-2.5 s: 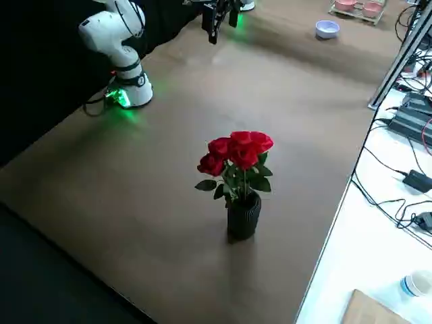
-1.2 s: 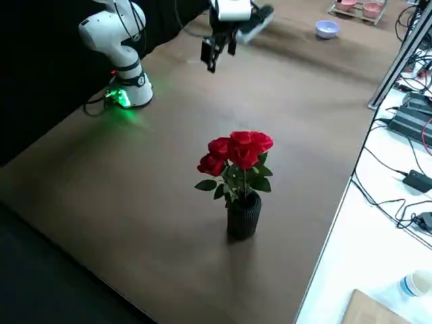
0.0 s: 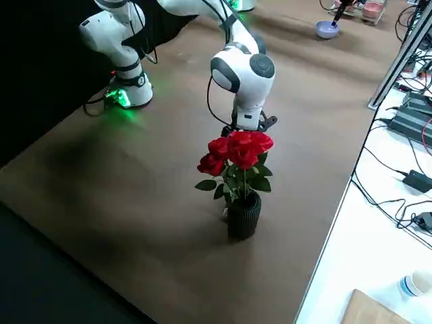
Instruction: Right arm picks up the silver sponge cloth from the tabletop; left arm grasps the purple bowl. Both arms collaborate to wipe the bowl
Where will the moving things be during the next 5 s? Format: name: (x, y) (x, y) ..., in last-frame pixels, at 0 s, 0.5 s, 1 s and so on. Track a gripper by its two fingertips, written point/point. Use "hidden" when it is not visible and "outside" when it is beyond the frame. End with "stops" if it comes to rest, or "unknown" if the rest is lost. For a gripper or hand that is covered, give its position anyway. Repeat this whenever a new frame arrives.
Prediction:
purple bowl: (327, 29) (327, 29) (326, 30) (325, 31) (325, 31) hidden hidden hidden (281, 67) stops
silver sponge cloth: hidden hidden hidden hidden hidden hidden hidden (275, 98) (283, 81) (287, 73) (286, 69)
robot's left gripper: (332, 25)/(335, 19) (330, 27)/(332, 23) (331, 25)/(331, 25) (333, 22)/(333, 21) (320, 28)/(321, 28) (298, 38)/(299, 37) (288, 50)/(289, 50) (285, 58)/(285, 58) stops
robot's right gripper: (228, 140)/(243, 130) (236, 149)/(248, 140) (237, 150)/(246, 143) (237, 151)/(244, 146) (241, 149)/(241, 149) (243, 141)/(243, 141) (259, 118)/(259, 118) (274, 95)/(274, 94) (282, 77)/(282, 77) (291, 66)/(291, 66) (288, 62)/(288, 62)

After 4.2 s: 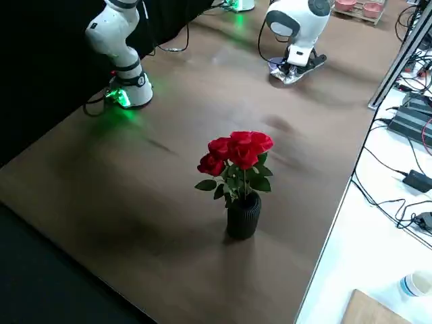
silver sponge cloth: (287, 75) (286, 71) stops
robot's right gripper: (286, 73)/(286, 72) (291, 65)/(291, 65) (287, 61)/(287, 61) (284, 64)/(284, 64) (280, 65)/(280, 64) (279, 68)/(280, 68) (280, 70)/(280, 70) (283, 69)/(283, 69) (280, 68)/(280, 68) (279, 68)/(280, 68) (283, 70)/(283, 69)

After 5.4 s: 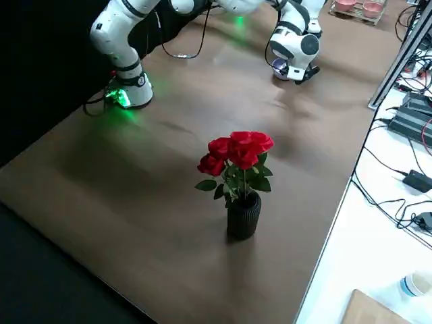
purple bowl: (284, 69) (284, 69) (294, 59) (311, 43) (330, 23) (329, 25) (329, 27) stops
silver sponge cloth: (287, 69) (284, 66) (265, 87) (248, 110) hidden hidden hidden (219, 146) stops
robot's left gripper: (288, 60)/(288, 59) (288, 59)/(288, 59) (290, 57)/(291, 56) (313, 34)/(313, 34) (333, 17)/(333, 17) (334, 19)/(335, 19) (331, 23)/(331, 22) (337, 20)/(339, 17) outside outside outside
robot's right gripper: (288, 71)/(288, 71) (288, 64)/(288, 64) (271, 80)/(272, 79) (241, 118)/(241, 118) (219, 144)/(223, 138) (220, 144)/(233, 127) (242, 108)/(255, 90) (250, 49)/(264, 31) (246, 23)/(263, 9) (244, 32)/(261, 17) (247, 35)/(265, 21)

